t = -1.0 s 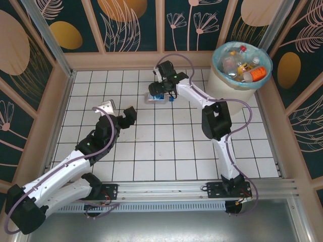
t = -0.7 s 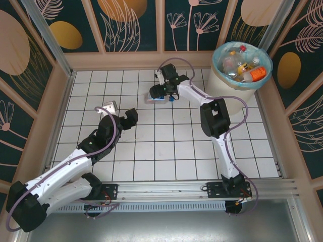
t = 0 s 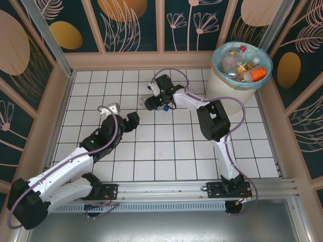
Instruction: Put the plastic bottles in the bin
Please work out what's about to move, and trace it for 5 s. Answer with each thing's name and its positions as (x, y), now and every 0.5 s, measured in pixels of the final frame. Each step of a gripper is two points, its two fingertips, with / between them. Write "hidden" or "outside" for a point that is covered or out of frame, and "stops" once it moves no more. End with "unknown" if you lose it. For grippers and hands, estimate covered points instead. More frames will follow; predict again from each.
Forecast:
clear plastic bottle with blue cap: (153, 104) (163, 93) (173, 81) (194, 72) (231, 64) (259, 58) (253, 58) (247, 58) stops
robot's left gripper: (119, 118)/(134, 113) (123, 117)/(137, 113) (127, 107)/(141, 103) (147, 70)/(163, 68) (195, 61)/(211, 63) (202, 68)/(217, 71) (201, 74)/(216, 77) (200, 76)/(215, 79) (200, 76)/(215, 79) (199, 76)/(215, 79) (197, 74)/(213, 77)
robot's right gripper: (148, 106)/(159, 100) (151, 111)/(160, 106) (157, 104)/(164, 101) (197, 70)/(208, 68) (244, 62)/(256, 65) (249, 60)/(258, 65) (250, 56)/(264, 62) (243, 47)/(255, 53) (248, 48)/(256, 52) (248, 51)/(259, 57) (249, 40)/(263, 47)

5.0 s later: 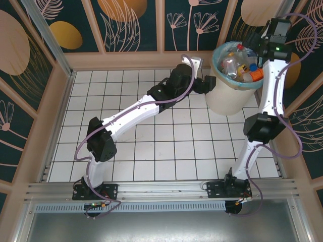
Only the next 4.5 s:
robot's left gripper: (197, 74)/(213, 77) (194, 78)/(210, 82) (192, 73)/(208, 76) (156, 75)/(175, 78) (96, 103)/(115, 99) (81, 116)/(98, 110) (84, 112)/(101, 109) (85, 110)/(103, 107) stops
robot's right gripper: (249, 40)/(263, 47) (248, 52)/(255, 55) (250, 37)/(266, 44) (234, 59)/(249, 64) (216, 108)/(227, 110) (226, 120)/(238, 123) (227, 113)/(240, 115) (223, 116)/(236, 118) (224, 113)/(241, 117) (224, 113)/(241, 117)

